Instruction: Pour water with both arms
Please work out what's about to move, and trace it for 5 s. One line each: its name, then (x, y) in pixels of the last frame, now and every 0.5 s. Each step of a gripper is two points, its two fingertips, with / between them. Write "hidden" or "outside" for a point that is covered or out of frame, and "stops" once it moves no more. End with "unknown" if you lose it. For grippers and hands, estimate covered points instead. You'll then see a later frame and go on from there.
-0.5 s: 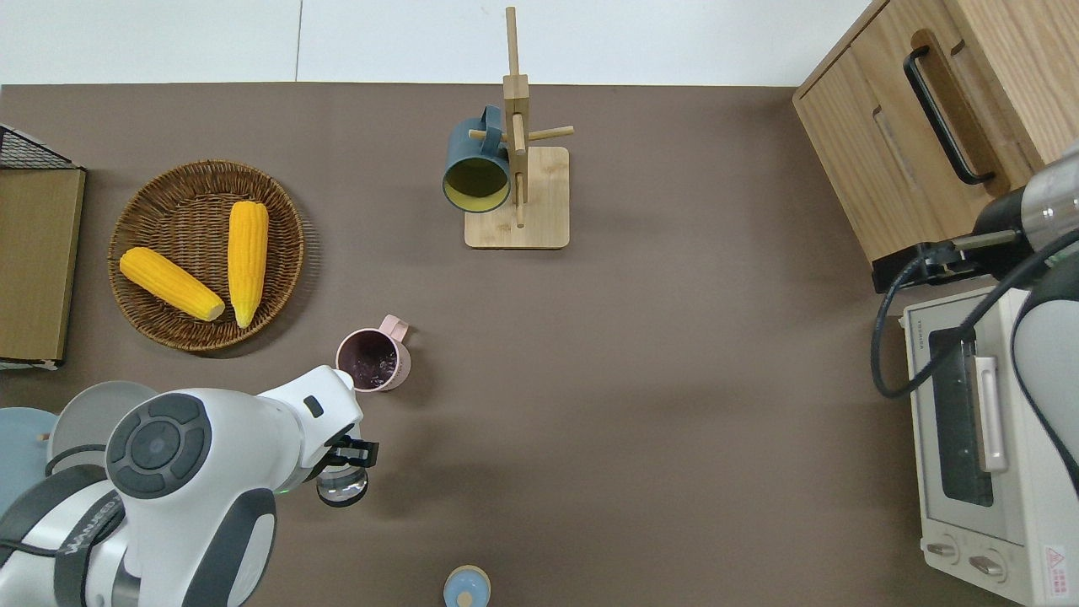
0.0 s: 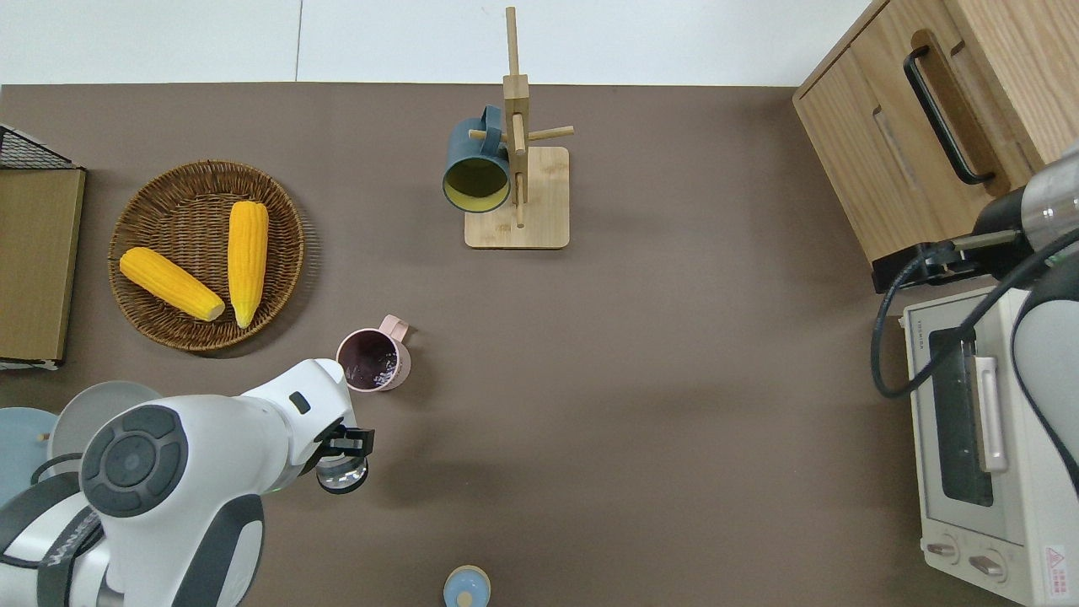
small clear glass: (342, 470) (259, 399) (176, 328) hidden hidden hidden hidden hidden hidden hidden hidden
left gripper: (366, 462)/(320, 465) (273, 386)/(240, 404) (180, 310)/(160, 343) outside outside outside outside outside outside outside outside

